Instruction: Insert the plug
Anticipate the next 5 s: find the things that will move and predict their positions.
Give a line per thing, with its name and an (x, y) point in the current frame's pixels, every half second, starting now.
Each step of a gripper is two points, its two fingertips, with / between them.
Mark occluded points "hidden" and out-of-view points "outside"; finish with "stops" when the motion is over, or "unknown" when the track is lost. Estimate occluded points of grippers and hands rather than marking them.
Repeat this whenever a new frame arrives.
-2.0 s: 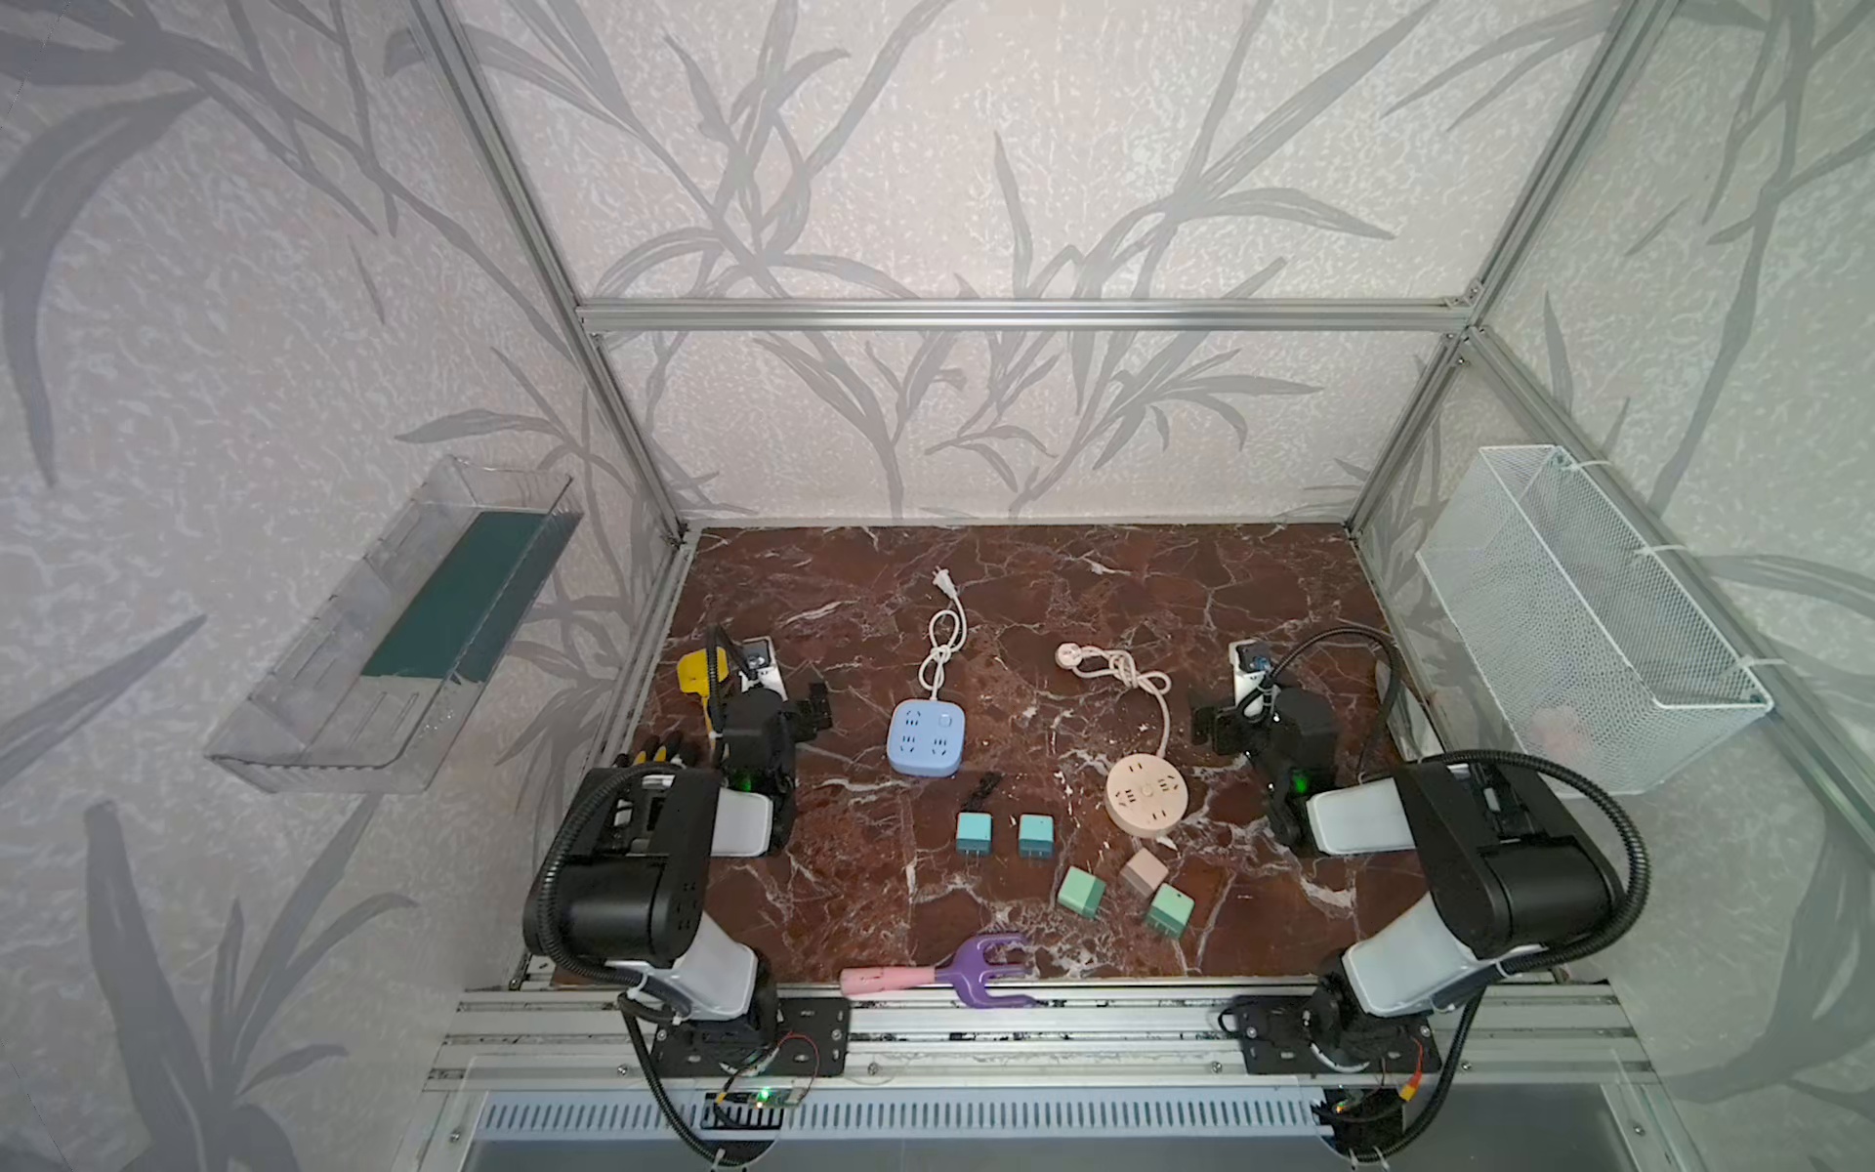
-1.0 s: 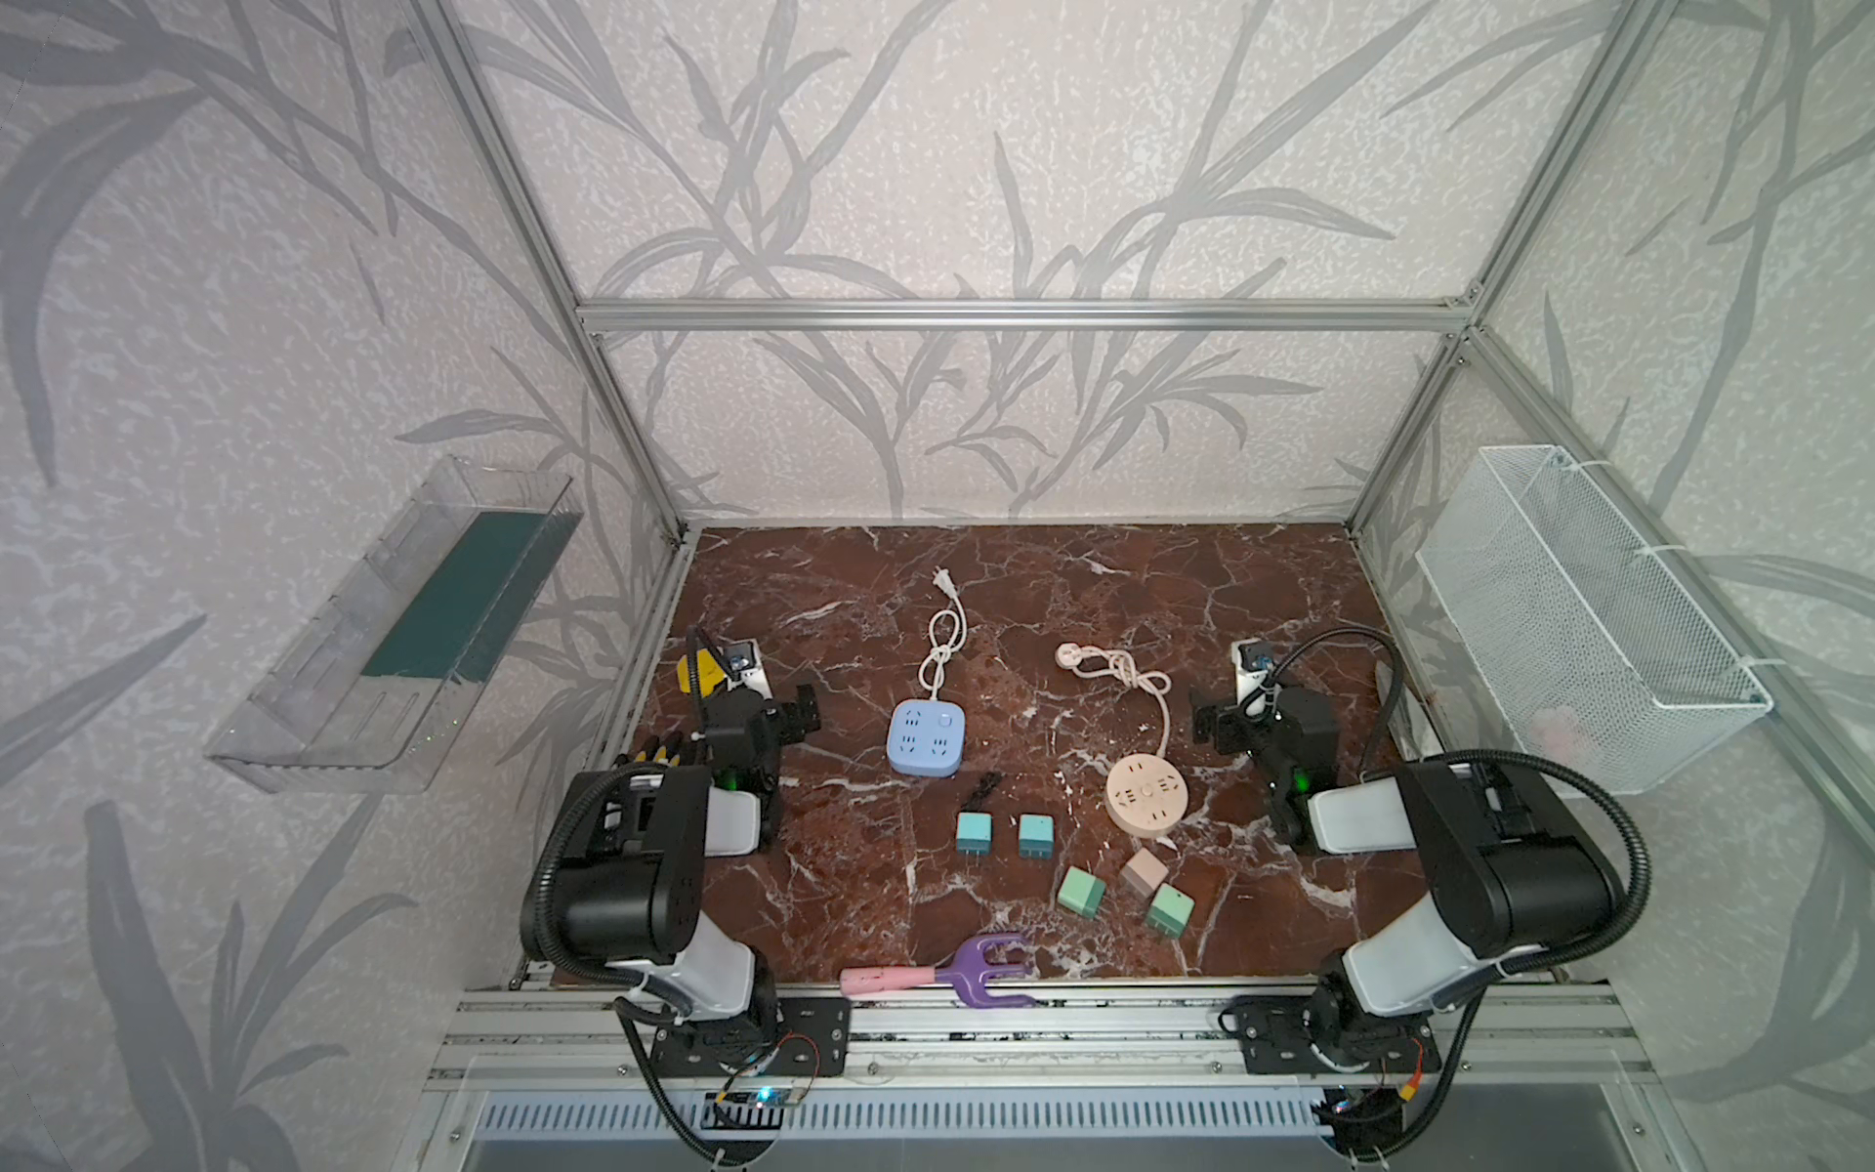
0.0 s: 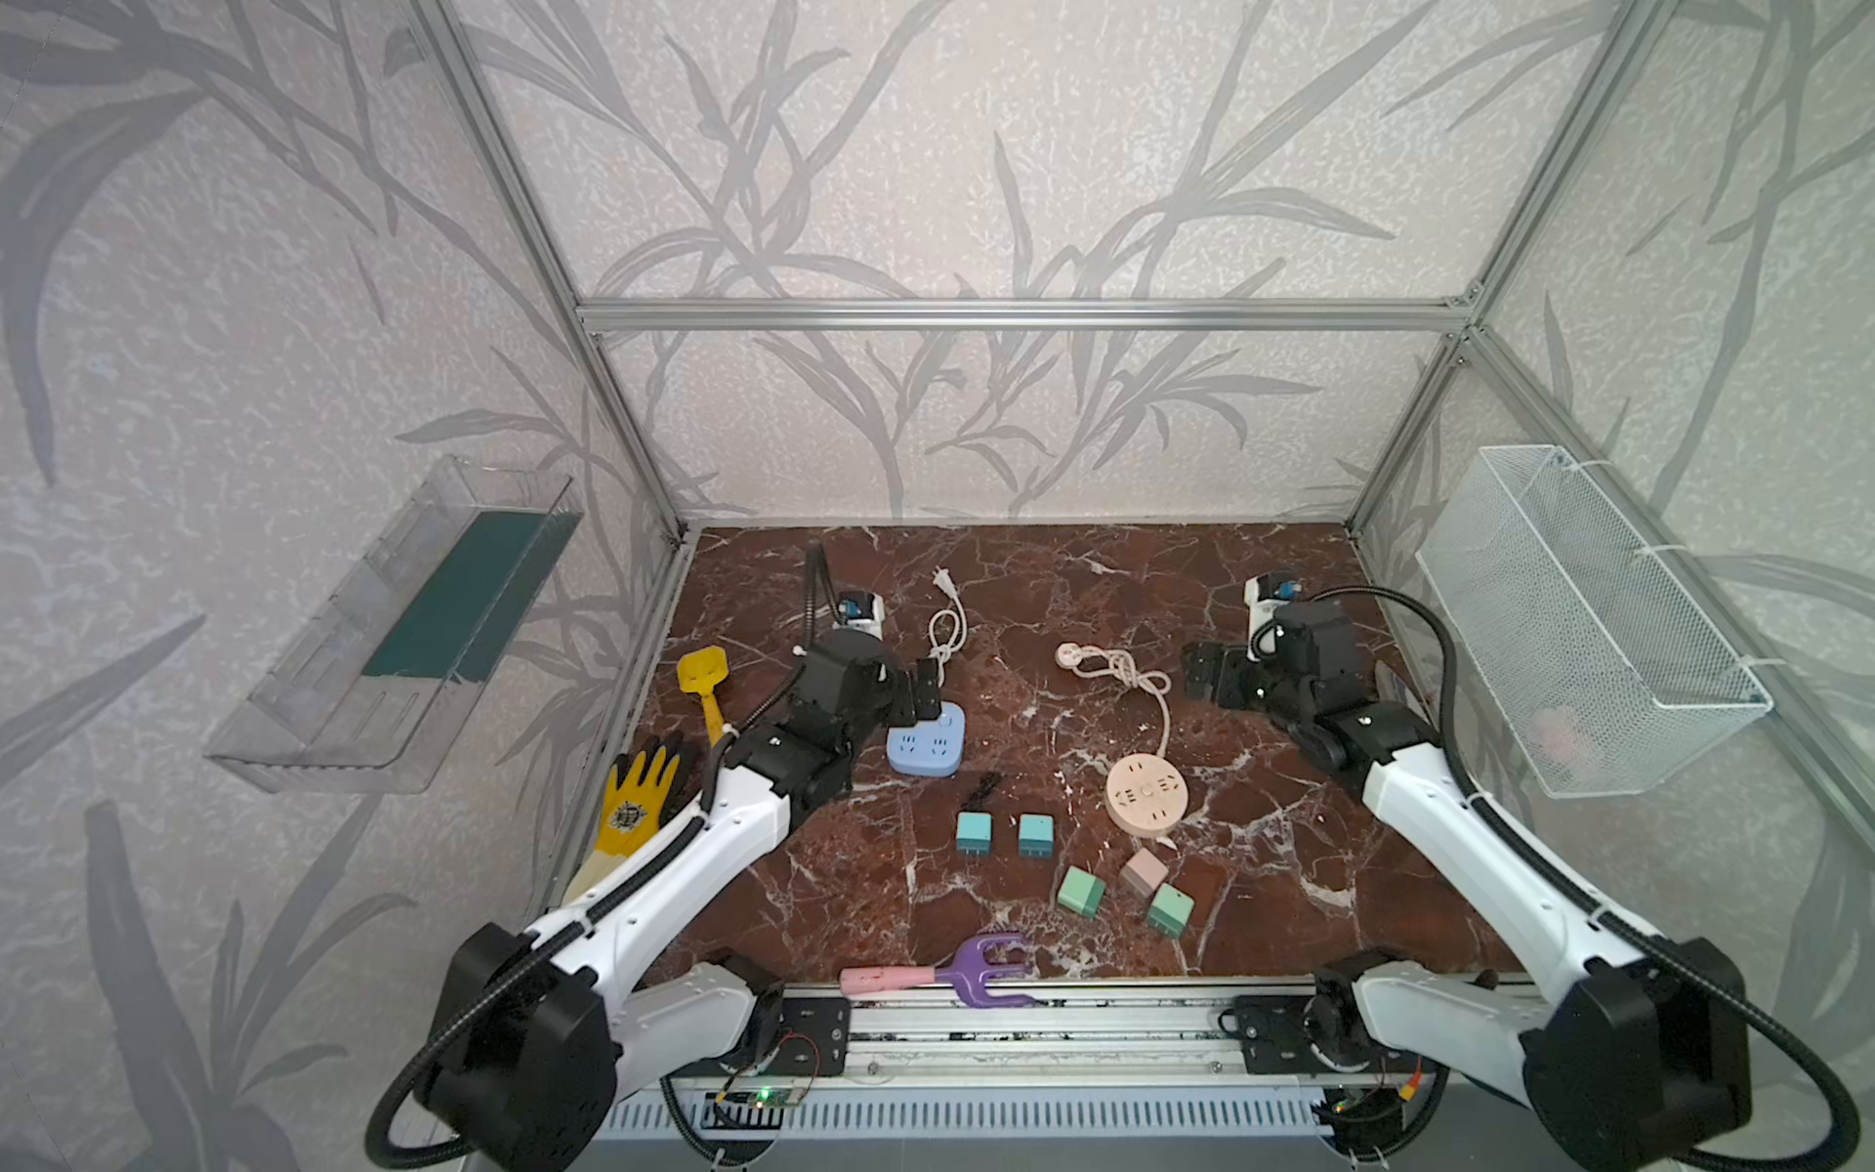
robot's left gripper: (859, 665)/(931, 662) (975, 788)/(1041, 828) (1039, 865)/(1088, 909) (1095, 860)/(1131, 893) (1111, 880)/(1142, 910) (1129, 900)/(1162, 929) (1138, 921)/(1172, 947) (1142, 910)/(1179, 937) (1143, 898)/(1178, 925) stops
robot's right gripper: (1185, 650)/(1254, 656) (1186, 748)/(1246, 755) (1214, 809)/(1267, 824) (1220, 827)/(1269, 843) (1225, 834)/(1273, 850) (1236, 828)/(1283, 848) (1244, 819)/(1291, 841) (1247, 803)/(1292, 828) (1240, 803)/(1283, 829) stops

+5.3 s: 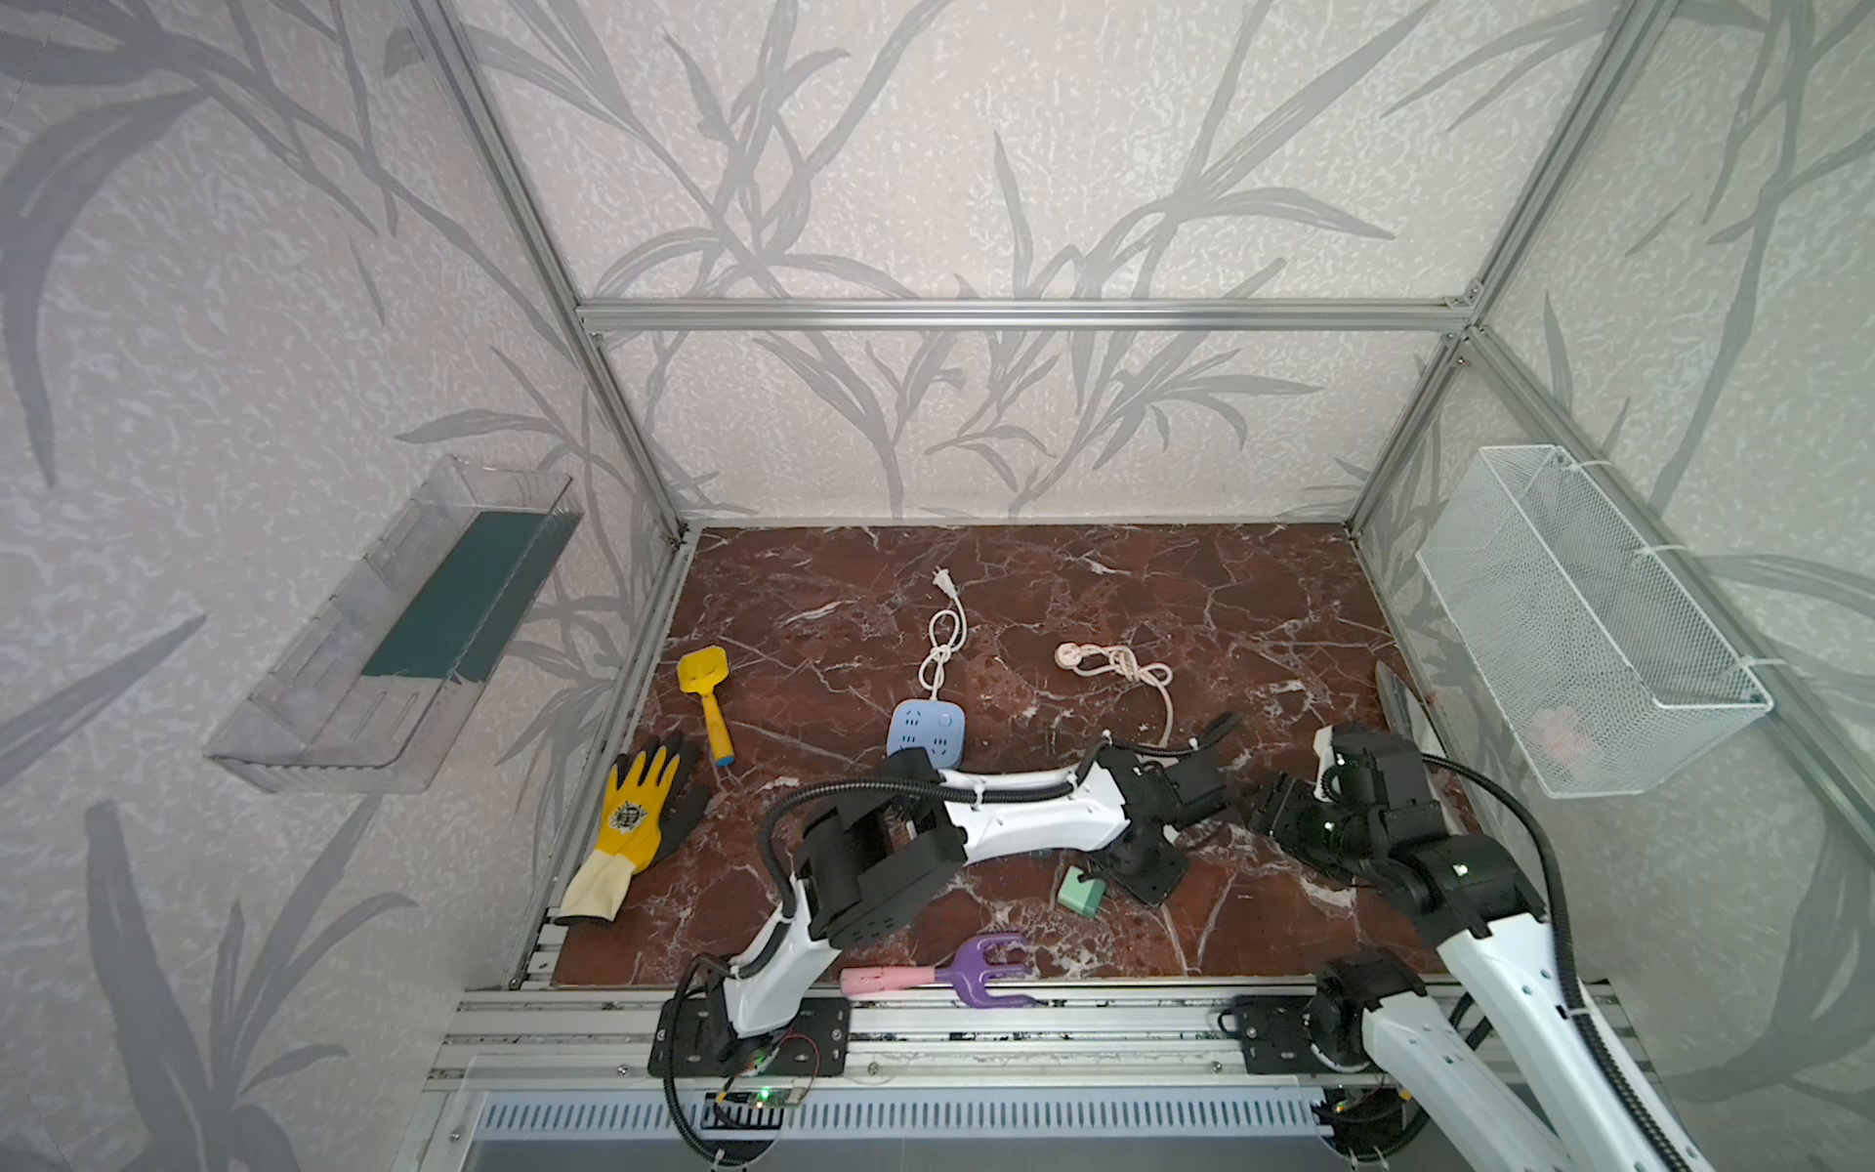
green plug cube: hidden (1081, 706) (1095, 706) (1107, 709) (1106, 714) (1105, 720) (1105, 725) (1105, 726) (1103, 714) (1093, 669) (1082, 646)
robot's left gripper: (1131, 875)/(1154, 893) (1085, 758)/(1107, 759) (1097, 720)/(1108, 709) (1102, 723)/(1109, 712) (1099, 734)/(1105, 723) (1099, 737)/(1105, 727) (1101, 739)/(1106, 728) (1099, 743)/(1104, 733) (1095, 734)/(1099, 724) (1092, 665)/(1094, 650) (1004, 568)/(998, 526)
robot's right gripper: (1235, 798)/(1276, 824) (1197, 746)/(1225, 766) (1161, 672)/(1159, 693) (1159, 682)/(1149, 702) (1137, 697)/(1129, 715) (1118, 706)/(1109, 723) (1108, 714)/(1101, 728) (1103, 707)/(1096, 721) (1104, 706)/(1097, 717) (1096, 637)/(1093, 652) (1078, 618)/(1078, 634)

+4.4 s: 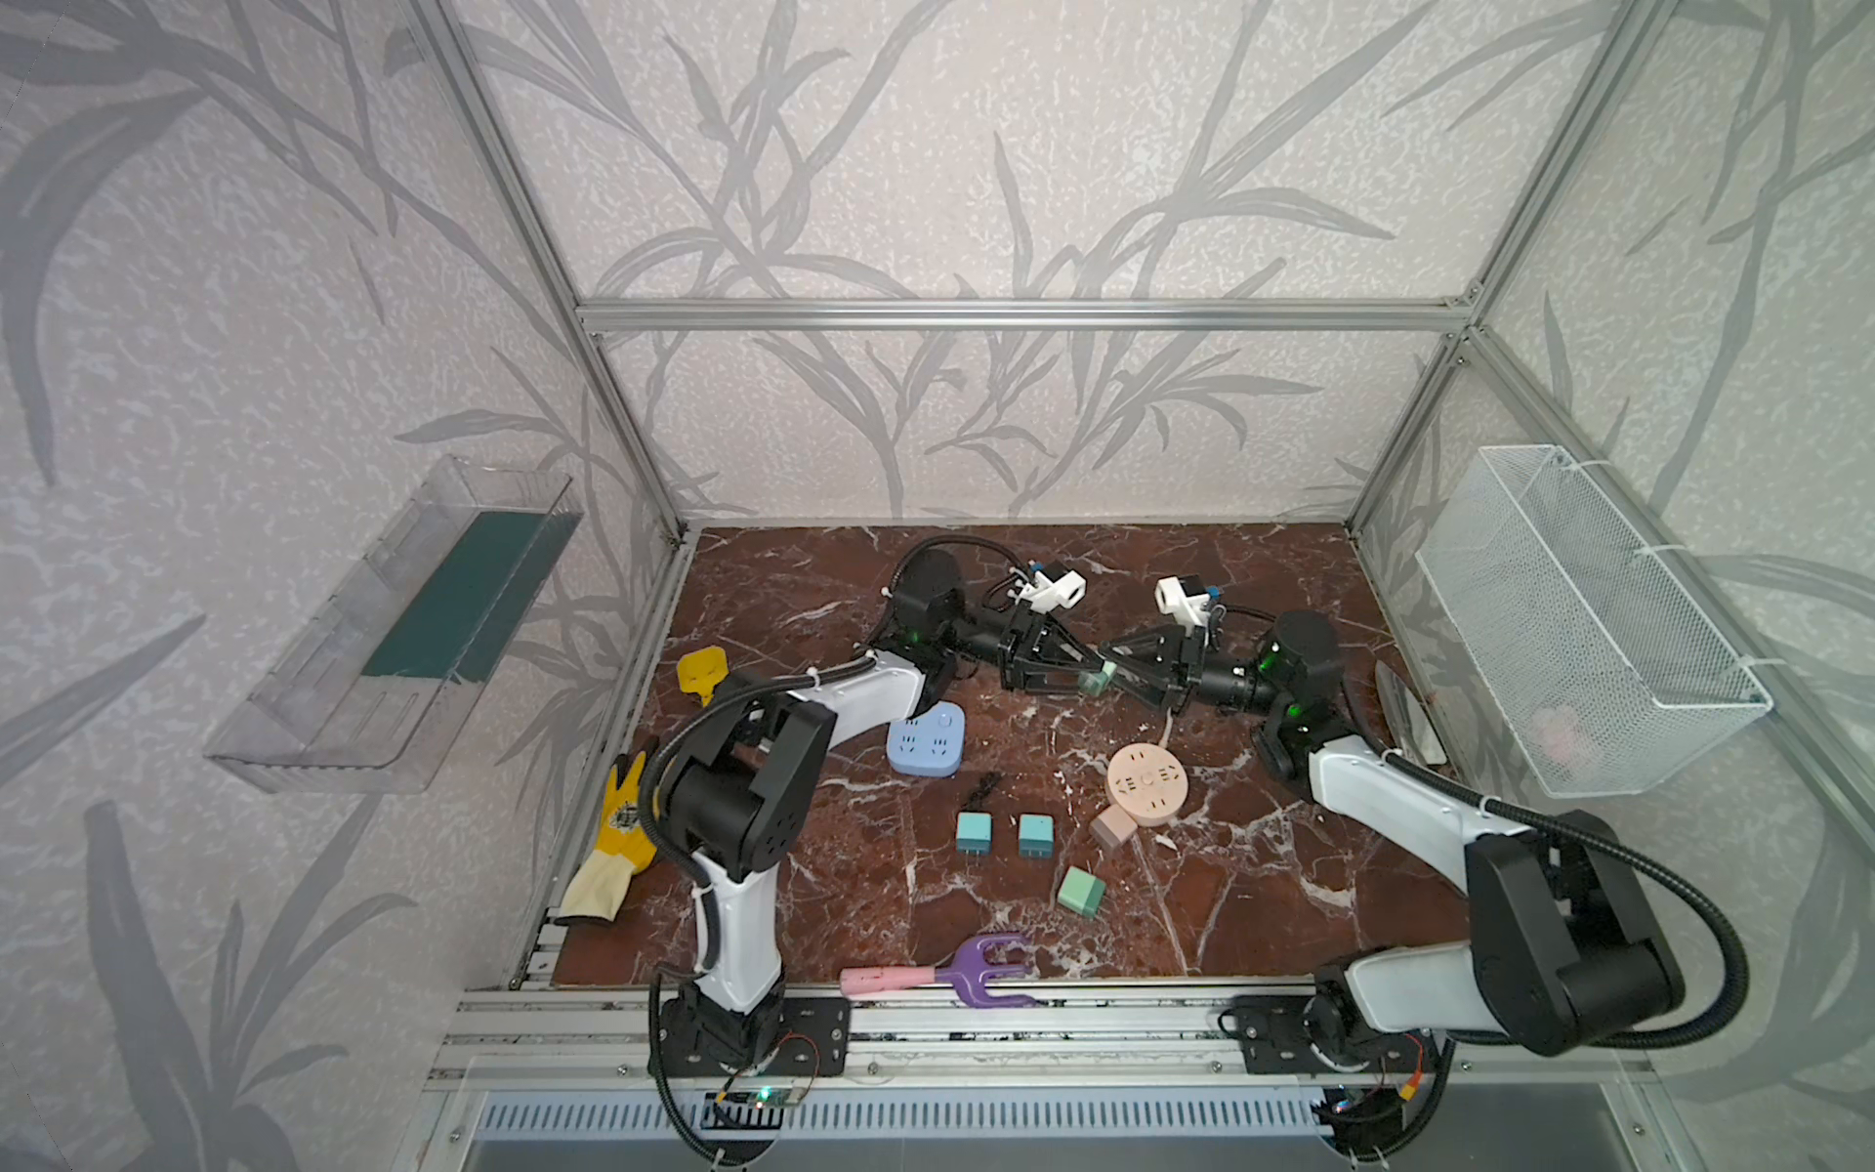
green plug cube: (1096, 674) (1084, 651) (1096, 662) (1134, 712) (1150, 727) (1166, 741) (1163, 743) (1151, 738) stops
robot's left gripper: (1094, 683)/(1096, 669) (1028, 581)/(1023, 539) (950, 566)/(998, 541) (889, 654)/(958, 646) (912, 662)/(965, 657) (931, 685)/(979, 687) (942, 710)/(985, 711) stops
robot's right gripper: (1097, 656)/(1094, 670) (1078, 623)/(1077, 638) (1080, 626)/(1084, 641) (1127, 692)/(1149, 695) (1185, 733)/(1212, 737) (1173, 730)/(1200, 729) (1142, 739)/(1169, 734) (1134, 726)/(1161, 721) stops

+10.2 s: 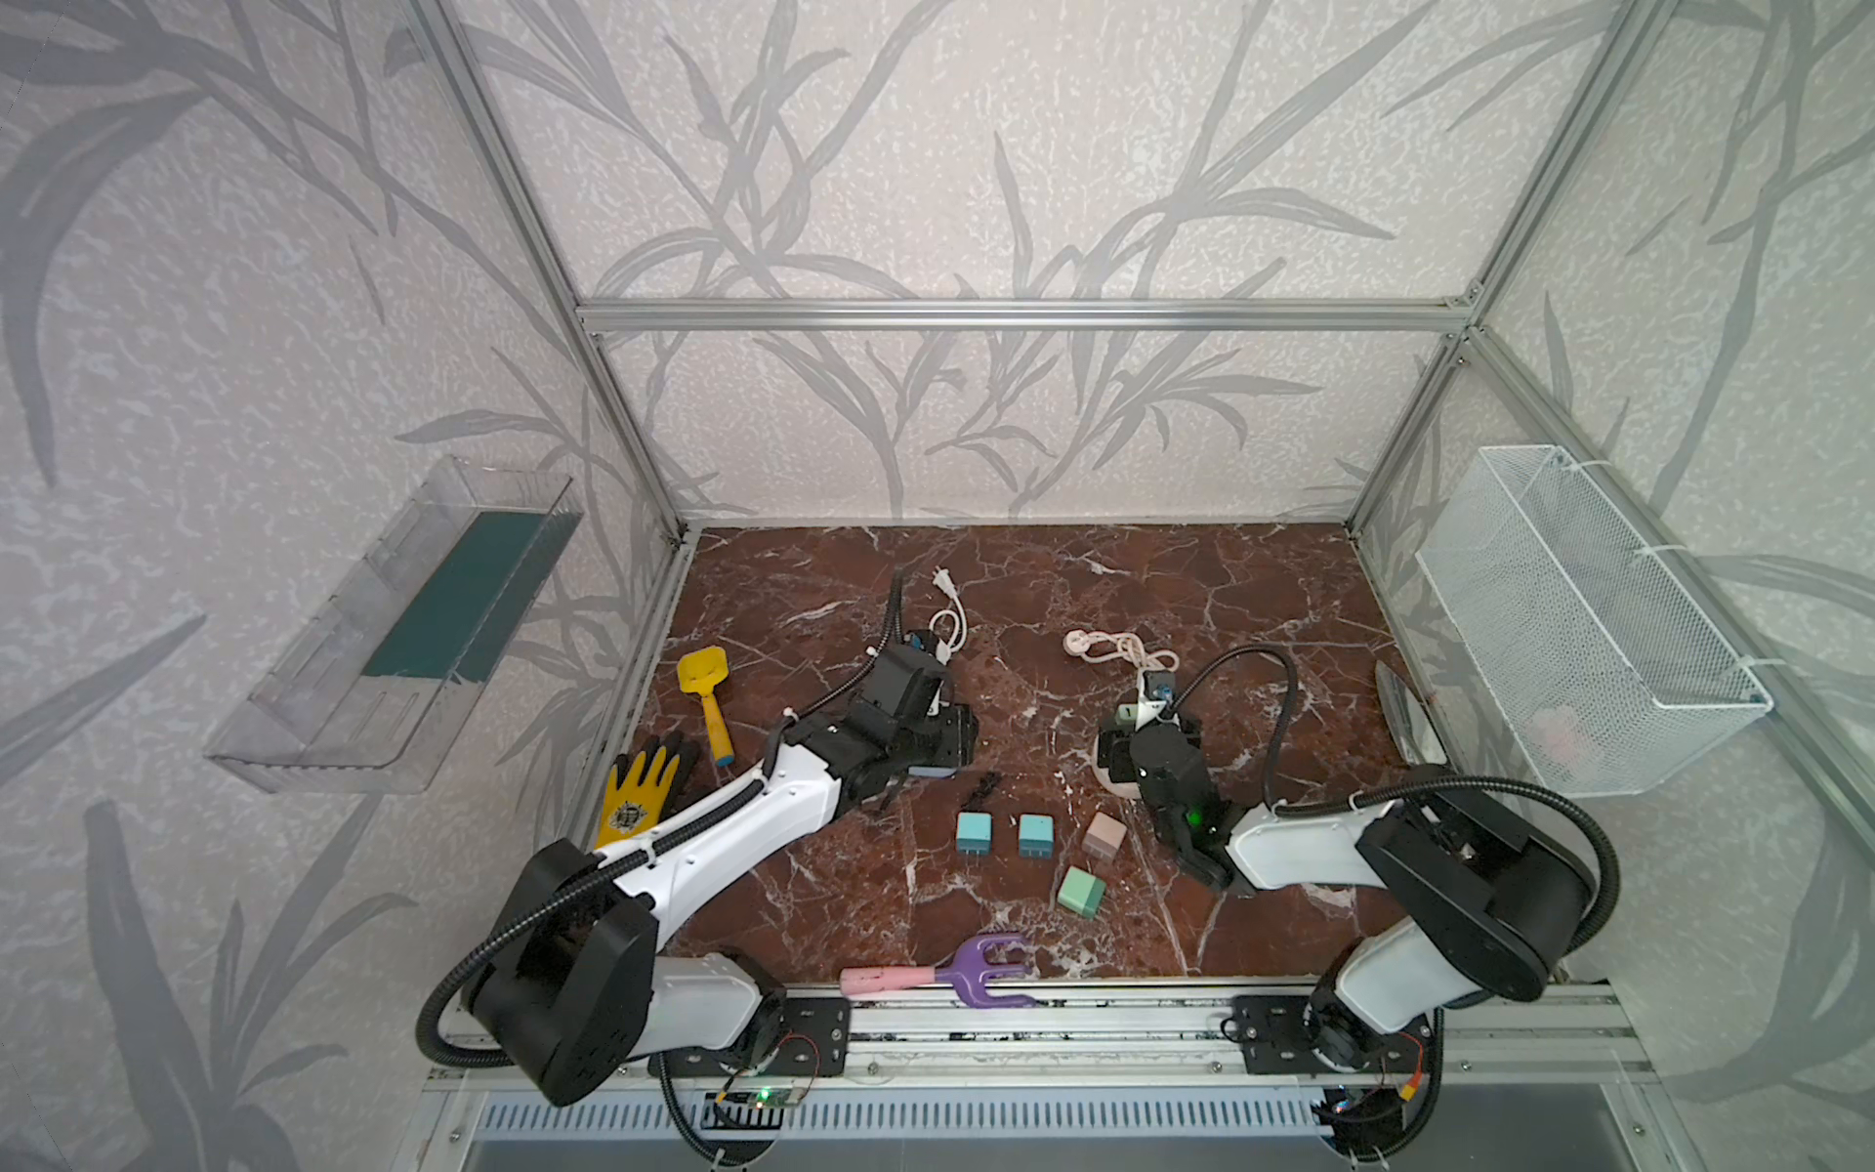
robot's left gripper: (937, 726)/(978, 727) (939, 737)/(978, 740) (977, 799)/(1015, 811) (980, 813)/(1017, 827) (979, 815)/(1016, 828) (978, 816)/(1016, 830) (996, 846)/(1033, 865) (1025, 863)/(1062, 905) (1063, 869)/(1096, 897) (1048, 932)/(1084, 957) (1057, 922)/(1094, 945)
robot's right gripper: (1108, 708)/(1163, 704) (1137, 671)/(1164, 672) (1131, 696)/(1146, 697) (1132, 707)/(1132, 707) (1130, 711)/(1130, 711) (1134, 716)/(1134, 716) (1141, 720)/(1155, 722) (1163, 765)/(1181, 768) (1163, 768)/(1182, 770) stops

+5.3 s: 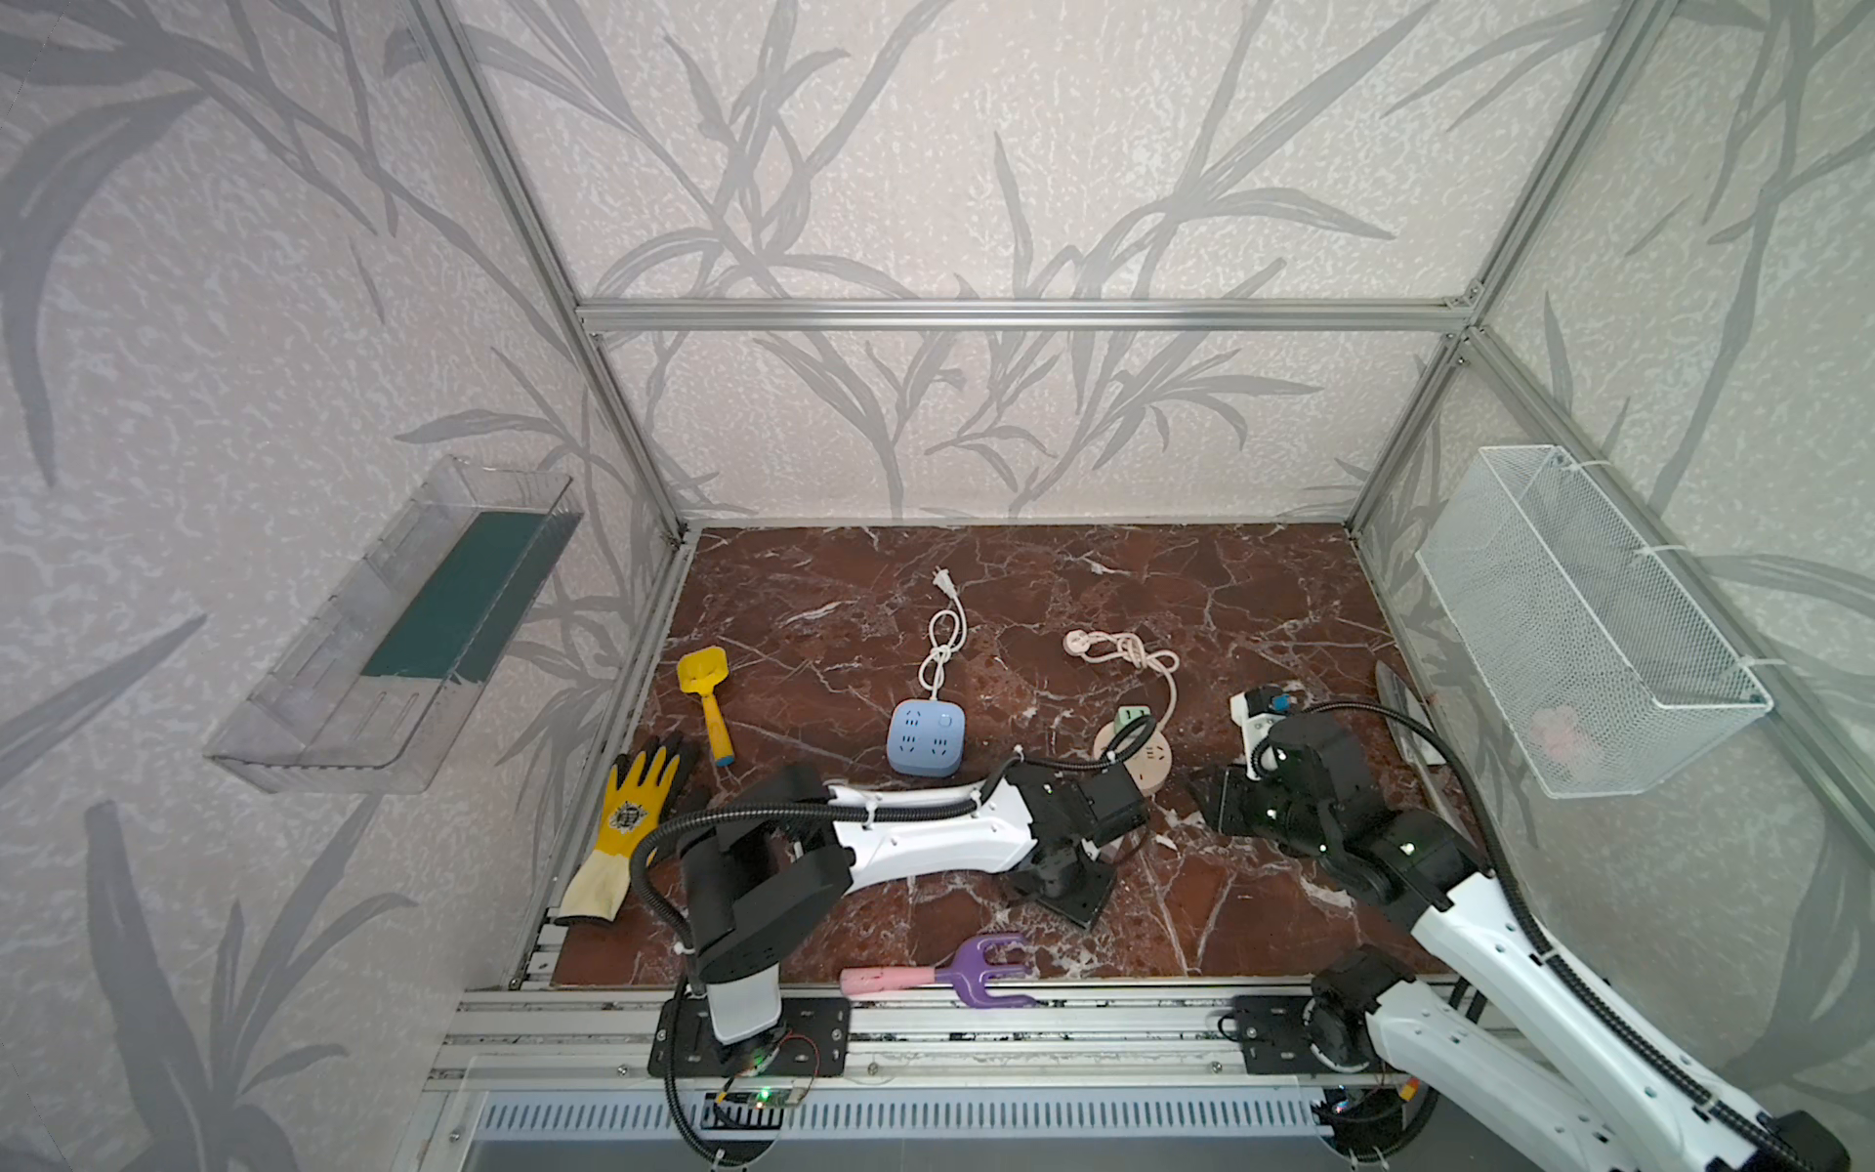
robot's left gripper: (1059, 900)/(1096, 922) (1062, 881)/(1098, 903) (1053, 897)/(1089, 919) (1079, 895)/(1116, 916) (1098, 858)/(1133, 878) (1058, 865)/(1098, 887) (1077, 893)/(1128, 896) (1085, 902)/(1133, 890) (1101, 890)/(1141, 877) (1093, 888)/(1136, 884) (1097, 896)/(1137, 895)
robot's right gripper: (1185, 780)/(1204, 782) (1194, 780)/(1213, 782) (1194, 780)/(1213, 782) (1200, 782)/(1219, 783) (1206, 779)/(1226, 781) (1205, 780)/(1225, 783) (1193, 773)/(1213, 775) (1190, 766)/(1214, 766) (1205, 756)/(1230, 757) stops

